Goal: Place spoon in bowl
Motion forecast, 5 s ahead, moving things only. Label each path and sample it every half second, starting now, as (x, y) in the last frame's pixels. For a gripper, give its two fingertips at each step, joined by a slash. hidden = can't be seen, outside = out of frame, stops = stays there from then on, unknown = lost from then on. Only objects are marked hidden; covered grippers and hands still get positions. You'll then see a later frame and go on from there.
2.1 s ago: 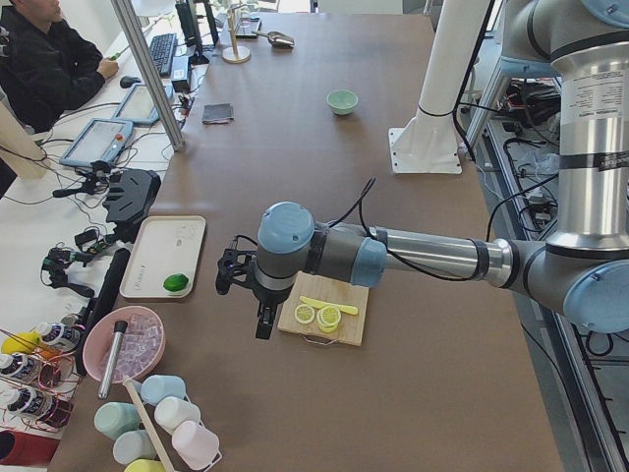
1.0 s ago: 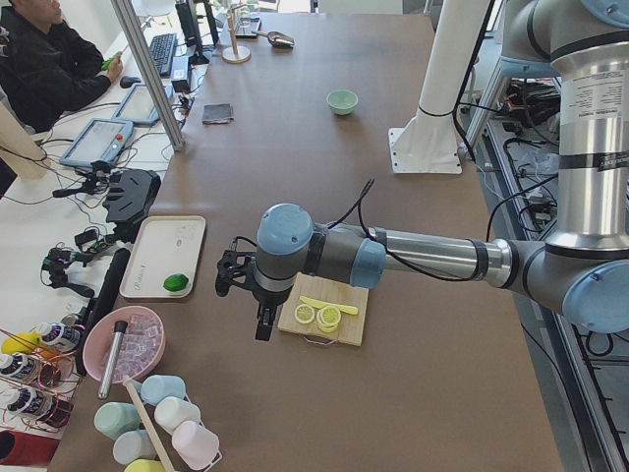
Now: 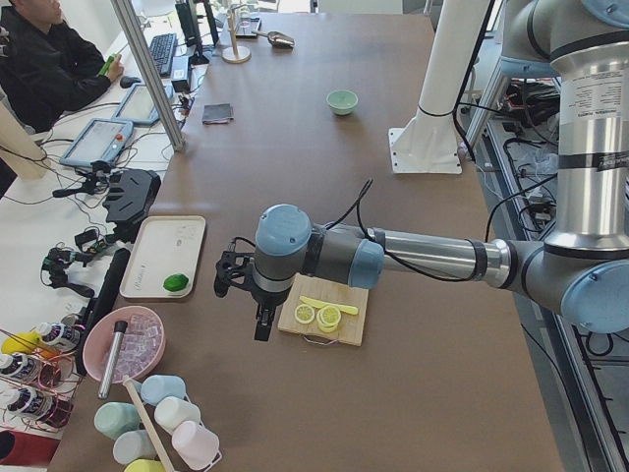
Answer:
robot's left gripper: (261, 334)/(268, 298) (260, 335)/(267, 298) (260, 334)/(267, 298) (259, 332)/(266, 296) (251, 317)/(262, 283) (241, 278)/(257, 250) (246, 254)/(264, 232) (257, 240)/(275, 220) (270, 234)/(288, 213) stops
robot's right gripper: (314, 9)/(314, 1) (314, 9)/(314, 1) (314, 8)/(314, 1) (314, 8)/(314, 1) (310, 8)/(309, 0) (308, 15)/(306, 9) (312, 24)/(310, 19) (317, 53)/(315, 47) (327, 75)/(327, 68) (338, 93)/(337, 84) (342, 100)/(340, 93)

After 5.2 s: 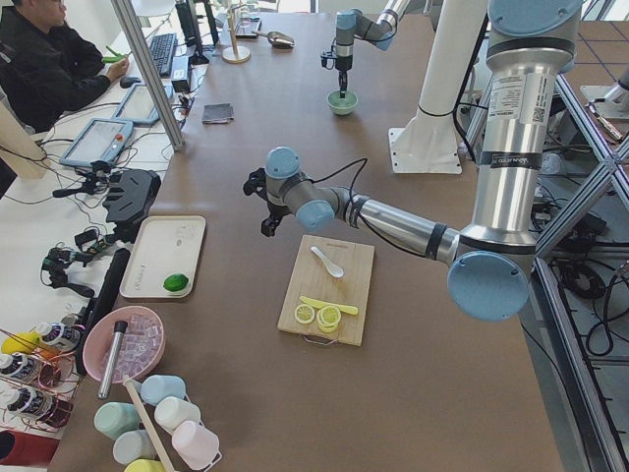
green bowl: (342, 102) (336, 101) (326, 109) (316, 123) (309, 133) (308, 139) (307, 144) stops
robot's left gripper: (272, 234)/(289, 214) (271, 236)/(289, 215) (272, 237)/(289, 217) (288, 240)/(306, 221) (301, 254)/(319, 236) (303, 259)/(321, 241) (304, 260)/(323, 242) (307, 262)/(325, 244) (314, 263)/(329, 248) stops
robot's right gripper: (341, 99)/(340, 96) (335, 95)/(335, 95) (327, 104)/(327, 104) (317, 120)/(318, 120) (308, 131)/(308, 130) (308, 137)/(308, 136) (309, 140)/(310, 138) (305, 135)/(309, 127) (296, 121)/(301, 113) (291, 114)/(297, 107) (290, 112)/(296, 104)

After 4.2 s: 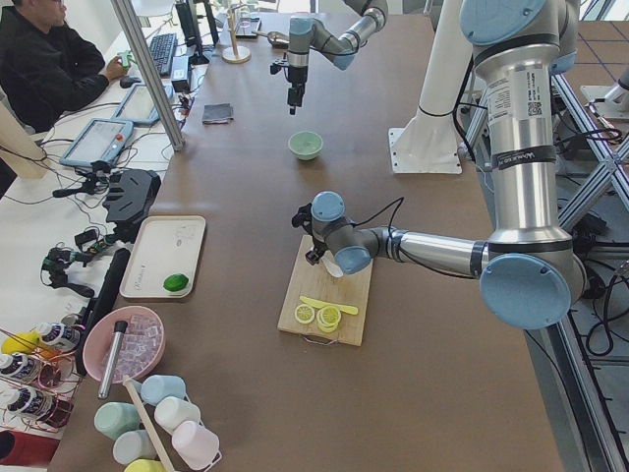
white spoon: (329, 264) (330, 262) (330, 261) (329, 250) (323, 224) (304, 166) (293, 136) (290, 133) hidden hidden hidden
robot's left gripper: (316, 262)/(330, 248) (317, 261)/(329, 249) (317, 261)/(327, 251) (322, 254)/(323, 253) (317, 222)/(318, 220) (295, 160)/(296, 158) (289, 135)/(289, 134) (286, 135)/(286, 134) (293, 143)/(294, 141) (284, 145)/(287, 135) (257, 172)/(267, 153)
robot's right gripper: (293, 116)/(298, 109) (290, 112)/(296, 105) (289, 110)/(295, 103) (288, 97)/(293, 91) (294, 73)/(295, 66) (291, 52)/(292, 45) (290, 41)/(291, 33) (296, 37)/(295, 29) (296, 36)/(296, 28) (297, 34)/(297, 26) (299, 28)/(301, 20)

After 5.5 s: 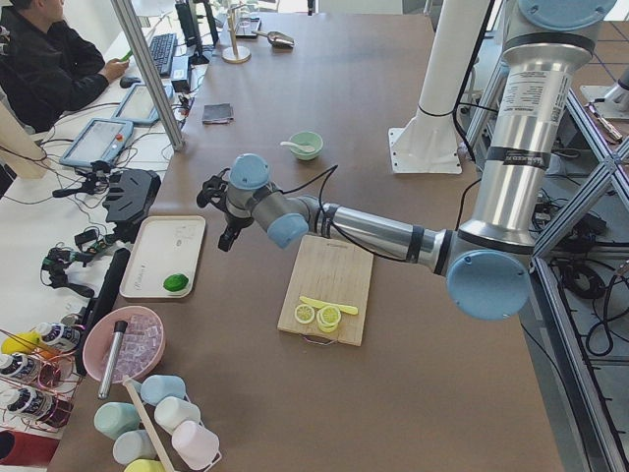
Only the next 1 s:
robot's left gripper: (228, 245)/(244, 221) (238, 324)/(248, 291) (257, 336)/(266, 301)
robot's right gripper: (309, 17)/(309, 9) (317, 3)/outside (320, 3)/outside

